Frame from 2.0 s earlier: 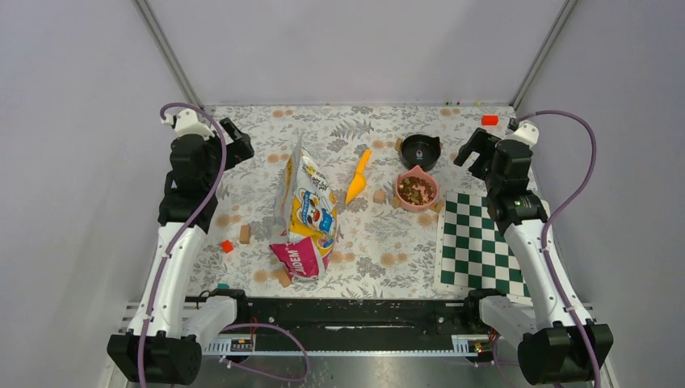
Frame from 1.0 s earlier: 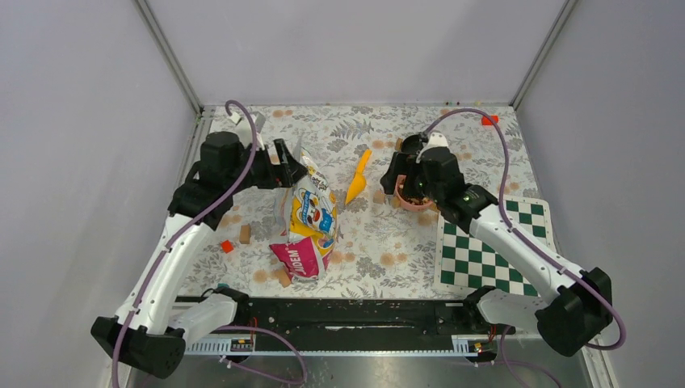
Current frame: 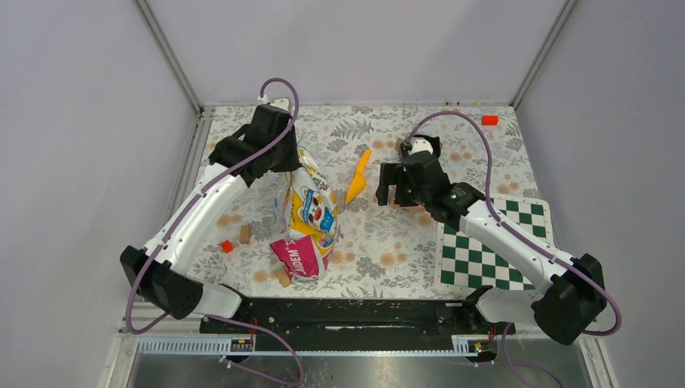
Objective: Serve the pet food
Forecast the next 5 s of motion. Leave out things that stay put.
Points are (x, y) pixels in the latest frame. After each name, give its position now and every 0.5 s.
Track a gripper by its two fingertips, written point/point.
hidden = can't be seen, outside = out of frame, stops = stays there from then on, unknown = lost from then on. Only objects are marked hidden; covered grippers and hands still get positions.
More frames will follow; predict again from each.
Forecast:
colourful pet food bag: (306, 213) (303, 199) (302, 190) stops
robot's left gripper: (297, 162)/(298, 162) (289, 148)/(289, 148) (270, 107)/(295, 96) (256, 130)/(269, 126) (268, 148)/(278, 145) (271, 150)/(279, 147) (271, 150)/(279, 147) (267, 149)/(276, 145) (270, 150)/(278, 146) (275, 152)/(283, 148) (276, 155)/(284, 152)
robot's right gripper: (378, 193)/(407, 192) (379, 186)/(409, 185) (384, 164)/(415, 164) (324, 151)/(335, 151) (289, 158)/(297, 161) (290, 160)/(292, 161) (286, 158)/(299, 163) (285, 154)/(291, 157) (290, 157)/(290, 157) (289, 159)/(292, 160) (287, 160)/(287, 160)

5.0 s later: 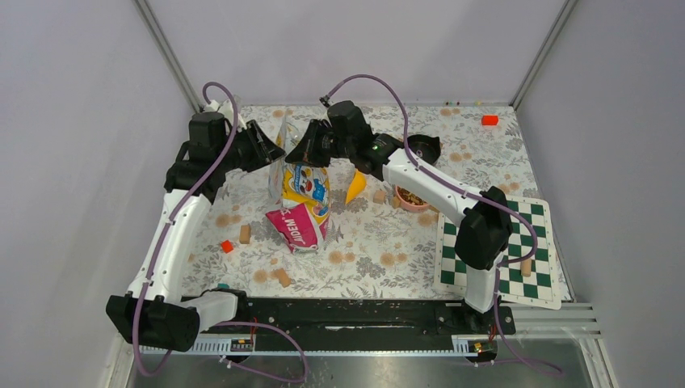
robot's left gripper: (277, 155)/(284, 152) (276, 155)/(282, 153) (277, 154)/(281, 153) (281, 154)/(283, 153) (281, 155)/(281, 155) (270, 155)/(270, 155) (279, 153)/(283, 151) (279, 153)/(280, 152) stops

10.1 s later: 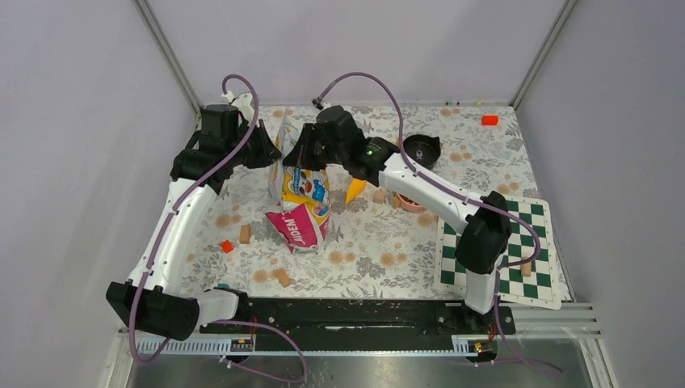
robot's left gripper: (279, 154)/(280, 154) (271, 155)/(271, 155) (256, 154)/(256, 154) (239, 139)/(243, 139) (258, 159)/(278, 156) (270, 158)/(270, 157) (255, 156)/(256, 156) (246, 151)/(247, 151) (216, 130)/(245, 123) (207, 123)/(245, 113) (209, 123)/(246, 114)
robot's right gripper: (286, 161)/(286, 161) (301, 161)/(301, 161) (312, 157)/(312, 157) (319, 150)/(322, 150) (298, 151)/(322, 144) (303, 156)/(304, 156) (325, 144)/(325, 144) (325, 141)/(325, 141) (332, 116)/(359, 110) (354, 148)/(378, 150) (350, 165)/(369, 168)

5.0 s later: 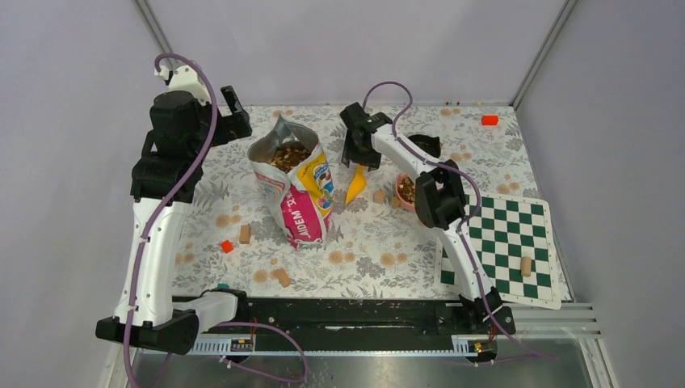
yellow plastic scoop: (358, 179) (360, 177) (354, 136) (341, 96) (334, 102) (335, 120) (332, 147) (332, 155) (332, 155) (336, 148) (348, 136)
robot's left gripper: (209, 123)/(247, 114) (224, 124)/(260, 118) (253, 128)/(282, 124) (303, 120)/(321, 119) (326, 121)/(332, 120) (321, 132)/(322, 132) (318, 154)/(319, 156) (318, 158)/(319, 159) (319, 157)/(320, 158) (283, 127)/(308, 141) (240, 151)/(262, 147)
robot's right gripper: (350, 166)/(368, 170) (356, 172)/(362, 173) (351, 122)/(358, 123) (335, 80)/(339, 82) (332, 78)/(335, 80) (333, 99)/(350, 102) (348, 113)/(359, 115) (349, 132)/(357, 132) (348, 136)/(351, 136) (350, 129)/(354, 130) (358, 124)/(363, 124)

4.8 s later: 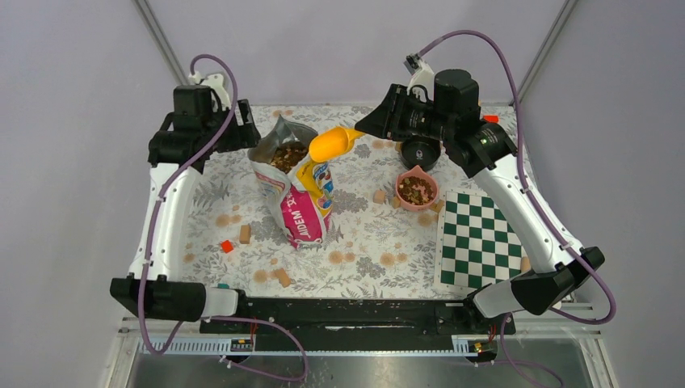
colourful pet food bag: (293, 182) (292, 182) (280, 177) (293, 183) (311, 195) (323, 197) (316, 192) (306, 188) (298, 183) stops
yellow plastic scoop: (346, 138) (354, 131) (357, 117) (340, 135) (358, 169) (363, 186) (356, 177) (348, 162) (343, 153) (335, 146) (333, 143)
robot's left gripper: (233, 140)/(260, 136) (253, 151)/(253, 151) (248, 136)/(248, 135) (280, 138)/(281, 138) (318, 151)/(318, 151) (344, 159)/(344, 159) (340, 155)/(340, 155) (303, 138)/(303, 138) (295, 136)/(296, 136) stops
robot's right gripper: (356, 125)/(362, 126) (362, 121)/(368, 121) (366, 108)/(372, 108) (348, 120)/(353, 120) (362, 165)/(368, 166) (362, 182)/(367, 184) (349, 184)/(354, 186) (353, 153)/(356, 157) (360, 140)/(364, 144) (347, 136)/(352, 136) (346, 131)/(351, 133)

